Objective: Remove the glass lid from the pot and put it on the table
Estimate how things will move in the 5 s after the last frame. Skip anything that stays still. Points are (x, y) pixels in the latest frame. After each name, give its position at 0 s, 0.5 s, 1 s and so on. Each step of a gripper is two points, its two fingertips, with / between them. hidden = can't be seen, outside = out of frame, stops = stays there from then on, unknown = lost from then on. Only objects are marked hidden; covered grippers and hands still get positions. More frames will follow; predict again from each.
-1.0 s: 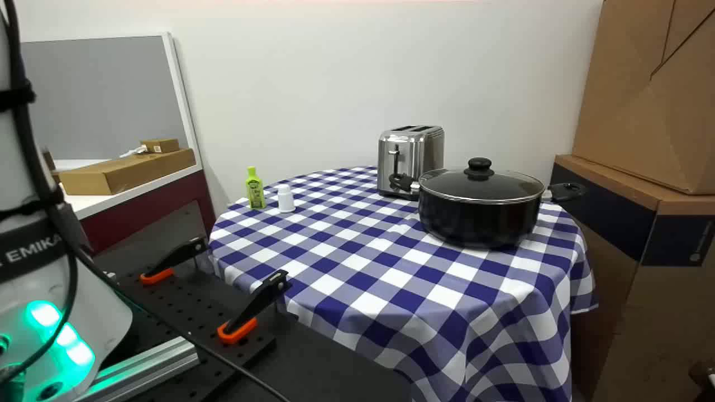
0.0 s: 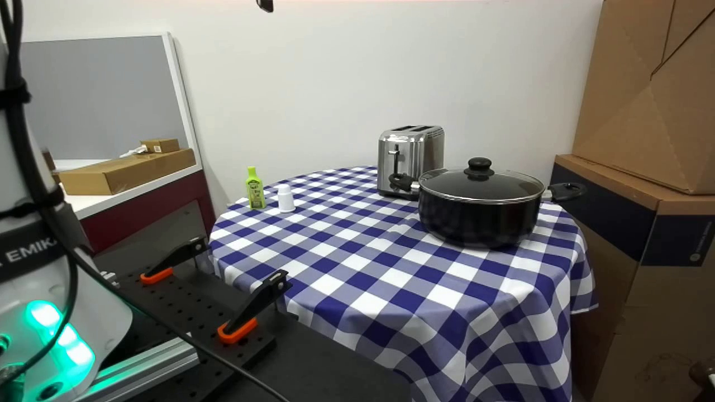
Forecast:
glass lid with black knob: (481, 183) (481, 183) (481, 183) (481, 183) (481, 183) (481, 183) (481, 183) (481, 183) (482, 183) (466, 166) (420, 172)
gripper: outside/(274, 11) (400, 6)/(350, 27) (473, 31)/(425, 49) (484, 78)/(443, 89) (499, 101)/(460, 108) (493, 133)/(460, 133) (493, 153)/(461, 151) (489, 166)/(465, 163) (489, 168)/(472, 166) (478, 154)/(461, 152) (424, 117)/(408, 116)

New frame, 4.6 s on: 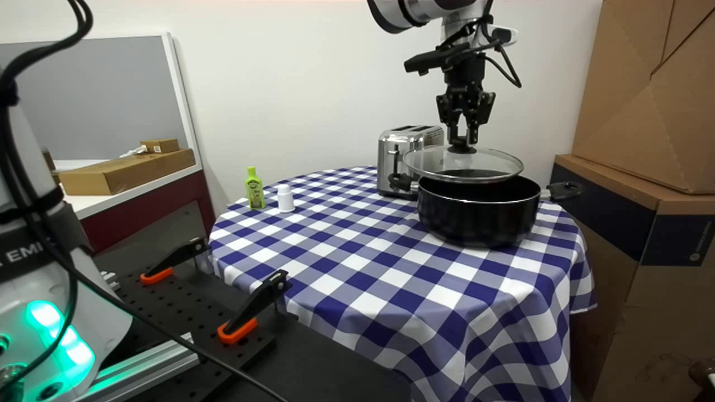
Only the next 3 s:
glass lid with black knob: (463, 162) (410, 175) (357, 188) (321, 206) (350, 244) (357, 254) (357, 254)
gripper: (470, 146)/(454, 144) (408, 117)/(393, 116) (336, 154)/(321, 152) (338, 191)/(322, 190) (365, 233)/(347, 232) (367, 231)/(339, 228) (329, 176)/(301, 165)

